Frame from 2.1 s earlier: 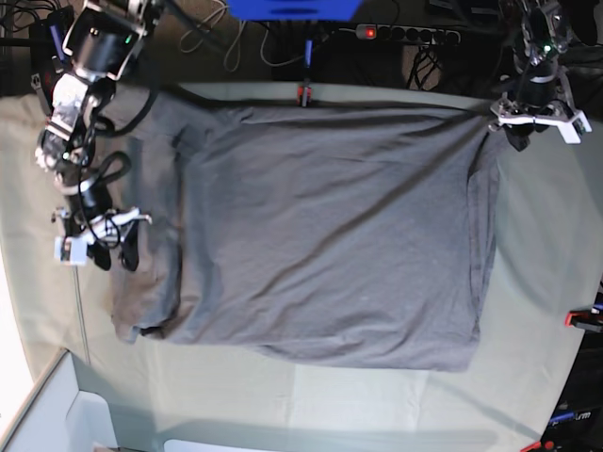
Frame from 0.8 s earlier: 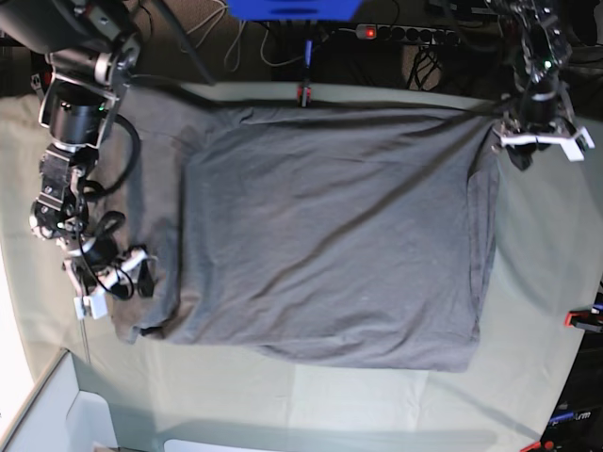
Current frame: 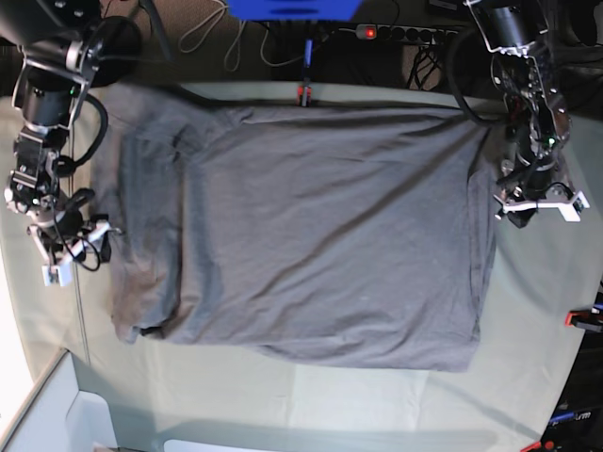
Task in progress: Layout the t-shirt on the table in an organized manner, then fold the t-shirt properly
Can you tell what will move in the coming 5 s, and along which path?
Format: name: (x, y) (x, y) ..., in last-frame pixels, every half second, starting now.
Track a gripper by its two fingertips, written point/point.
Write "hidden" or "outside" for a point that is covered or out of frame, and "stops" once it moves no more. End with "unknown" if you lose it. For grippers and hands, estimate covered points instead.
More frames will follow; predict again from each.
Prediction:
grey t-shirt: (301, 230) (301, 230) (300, 230) (300, 230) (300, 230) (300, 230) (299, 230) (299, 231) (299, 231) (295, 236) (278, 274)
robot's left gripper: (535, 205)/(519, 222) (525, 175)/(510, 192) (500, 208)/(482, 223) (500, 208)/(483, 222) (512, 203)/(495, 216) (506, 212)/(506, 212) (515, 244)/(515, 244) (513, 207)/(489, 224) (511, 207)/(484, 228) (488, 218)/(487, 219) (501, 295)/(500, 296)
robot's right gripper: (106, 261)/(85, 260) (92, 207)/(71, 207) (95, 187)/(74, 186) (95, 186)/(74, 186) (101, 188)/(80, 187) (106, 193)/(85, 192) (99, 207)/(97, 208) (90, 215)/(89, 215) (97, 211)/(95, 211) (89, 211)/(87, 211) (53, 268)/(51, 267)

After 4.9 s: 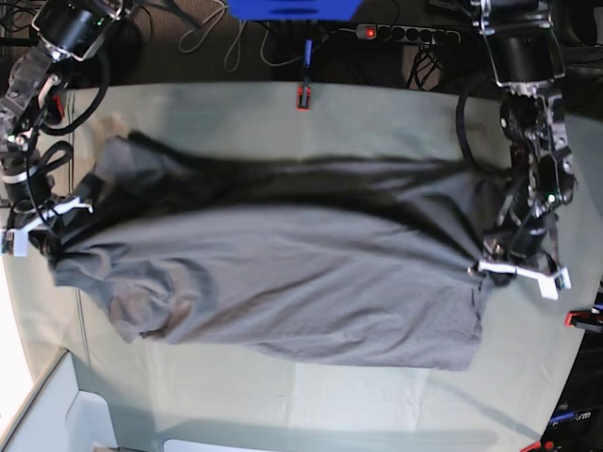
grey t-shirt: (283, 257) (259, 341) (231, 412) (262, 367) (269, 337) (269, 312) (269, 315) (232, 408) (209, 403) (262, 332) (269, 306)
robot's left gripper: (501, 278)/(500, 279) (513, 404)/(512, 405) outside (511, 421)/(509, 422) (520, 330)/(520, 331) (542, 269)/(542, 270) (518, 381)/(518, 382) outside outside (508, 334)/(507, 335) (507, 301)/(506, 301)
robot's right gripper: (56, 255)/(54, 255) (46, 376)/(44, 376) outside (32, 423)/(30, 423) (5, 292)/(3, 292) (8, 229)/(6, 229) (41, 352)/(39, 352) outside outside (33, 326)/(31, 326) (45, 299)/(43, 300)

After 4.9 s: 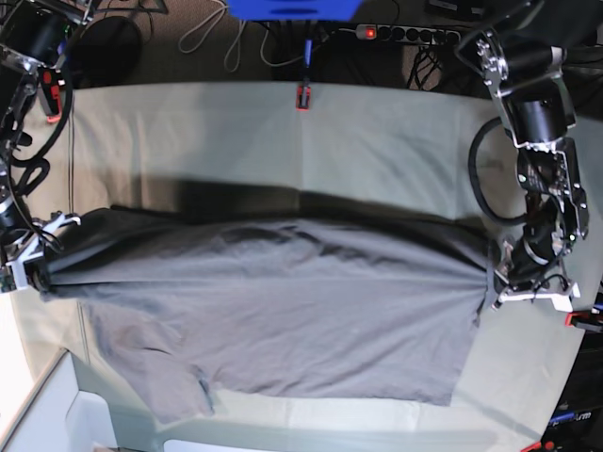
grey t-shirt: (269, 305) (271, 310) (274, 314) (275, 315) (275, 315) (275, 315) (275, 314) (273, 307) (281, 284) (291, 261) (293, 252)
robot's left gripper: (506, 294)/(505, 295) (520, 342)/(510, 356) (519, 302)/(498, 329) (500, 235)/(479, 260) (476, 245)/(454, 266) (464, 252)/(463, 253) (463, 244)/(462, 245) (484, 254)/(483, 255) (520, 221)/(519, 222) (522, 197)/(522, 198) (516, 186)/(515, 187)
robot's right gripper: (46, 286)/(44, 286) (68, 335)/(66, 335) (73, 335)/(54, 337) (70, 276)/(47, 278) (94, 217)/(71, 220) (119, 214)/(98, 215) (117, 226)/(105, 226) (71, 218)/(69, 218) (68, 178)/(66, 178) (111, 129)/(109, 130) (112, 104)/(110, 104)

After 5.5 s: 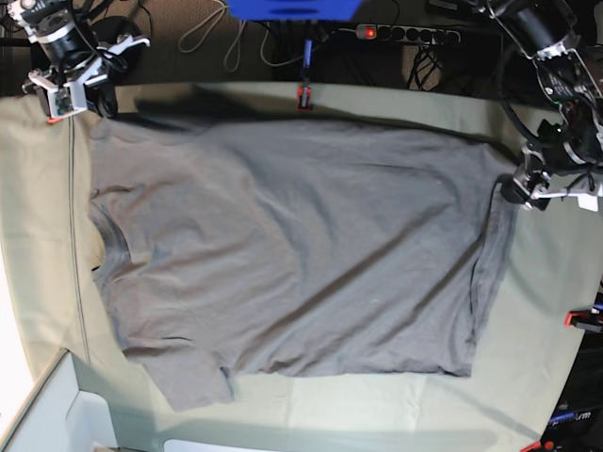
robot's left gripper: (525, 170)/(510, 195) (555, 134)/(542, 159) (524, 178)/(515, 189) (519, 207)/(518, 207) (502, 250)/(502, 251) (514, 252)/(498, 273) (514, 206)/(500, 225) (506, 205)/(492, 225) (500, 220)/(499, 222) (528, 205)/(527, 206) (553, 185)/(553, 186)
robot's right gripper: (111, 113)/(109, 114) (110, 119)/(108, 120) (111, 120)/(109, 120) (111, 120)/(109, 120) (110, 120)/(109, 121) (109, 128)/(107, 128) (109, 131)/(107, 132) (109, 131)/(107, 132) (108, 137)/(106, 137) (109, 133)/(106, 134) (102, 181)/(100, 182)

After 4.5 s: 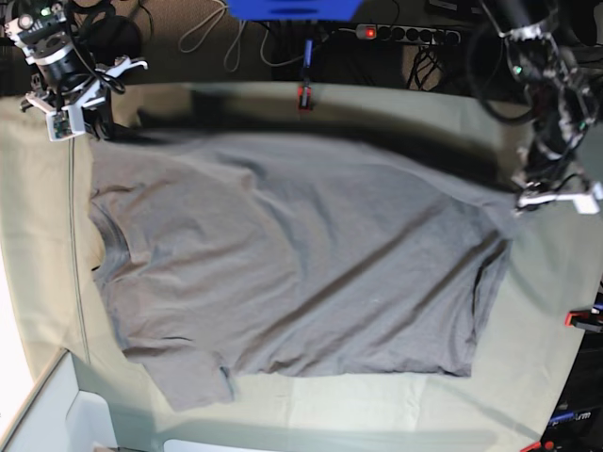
robot's left gripper: (528, 205)/(527, 206) (553, 185)/(553, 186) (552, 184)/(552, 185) (541, 183)/(540, 184) (541, 183)/(541, 184) (541, 183)/(541, 184) (542, 183)/(541, 184) (541, 183)/(541, 184) (541, 183)/(541, 184) (543, 186)/(542, 186) (546, 188)/(545, 189)
robot's right gripper: (109, 133)/(106, 134) (102, 181)/(100, 182) (109, 125)/(107, 126) (117, 176)/(98, 181) (130, 165)/(105, 170) (138, 153)/(114, 157) (149, 147)/(131, 150) (146, 157)/(129, 159) (151, 158)/(125, 162) (142, 174)/(132, 175) (120, 143)/(118, 144)

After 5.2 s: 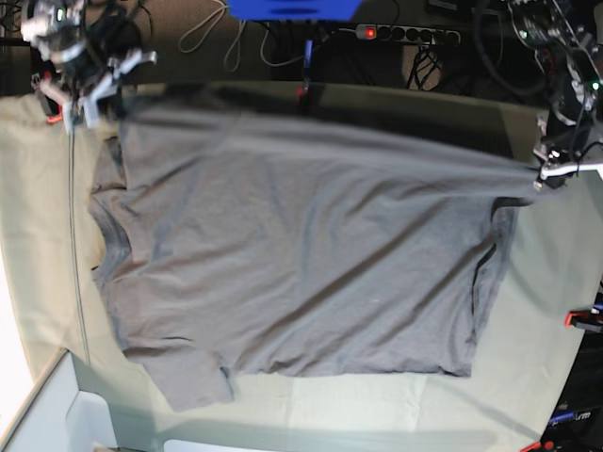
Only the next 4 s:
grey t-shirt: (293, 247) (293, 236) (290, 249) (288, 262) (287, 271) (288, 276) stops
robot's left gripper: (553, 182)/(553, 183) (547, 169)/(547, 170) (545, 164)/(545, 165) (549, 219)/(548, 220) (526, 267)/(525, 268) stops
robot's right gripper: (119, 115)/(117, 115) (135, 65)/(133, 65) (139, 78)/(137, 78) (111, 158)/(109, 159) (86, 227)/(84, 227) (107, 263)/(105, 263) (136, 290)/(134, 290) (146, 300)/(144, 300) (181, 304)/(178, 305)

